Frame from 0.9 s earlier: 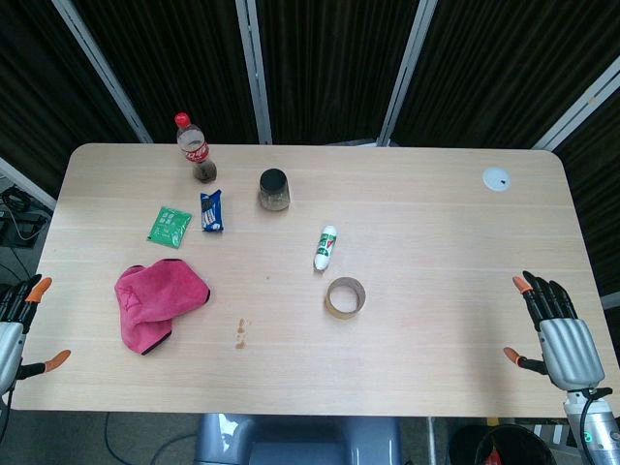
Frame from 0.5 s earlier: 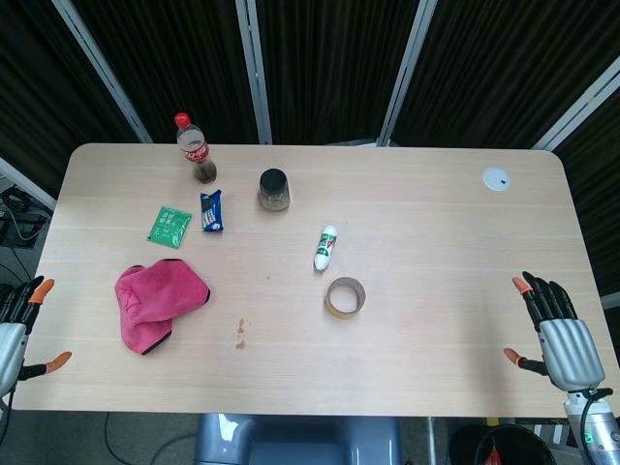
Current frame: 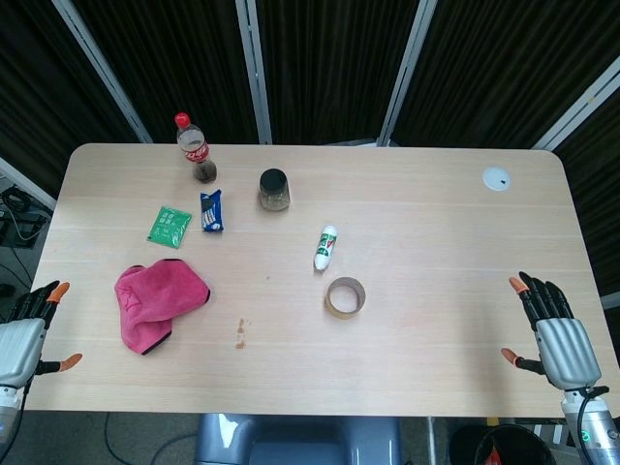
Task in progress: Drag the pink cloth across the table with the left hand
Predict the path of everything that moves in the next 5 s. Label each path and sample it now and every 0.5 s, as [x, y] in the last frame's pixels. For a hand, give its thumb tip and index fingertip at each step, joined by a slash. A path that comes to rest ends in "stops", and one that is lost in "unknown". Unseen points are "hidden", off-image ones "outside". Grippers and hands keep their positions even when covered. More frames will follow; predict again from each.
pink cloth: [158, 301] [158, 301] [158, 301] [158, 302] [160, 303] [166, 301] [193, 298] [239, 317] [251, 325] [212, 311] [193, 299]
left robot hand: [80, 356]/[68, 284] [108, 337]/[98, 270] [133, 327]/[122, 265] [135, 326]/[125, 270] [140, 321]/[137, 293] [146, 315]/[145, 294] [178, 310]/[178, 288] [229, 330]/[229, 308] [233, 340]/[235, 318] [187, 322]/[187, 300] [171, 310]/[170, 288]

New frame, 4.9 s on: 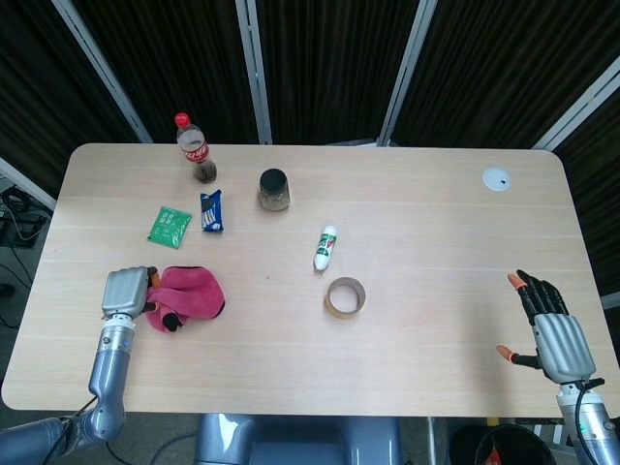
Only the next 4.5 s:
pink cloth: [184, 296] [231, 310] [227, 306] [200, 295] [157, 282] [155, 276] [156, 279] [156, 284] [155, 290] [153, 293]
left robot hand: [158, 306]/[157, 285] [224, 324]/[225, 302] [209, 316]/[210, 294] [175, 303]/[175, 282] [134, 290]/[132, 269] [136, 285]/[137, 245] [136, 289]/[129, 224] [132, 299]/[130, 234] [134, 310]/[137, 245] [114, 318]/[109, 251]

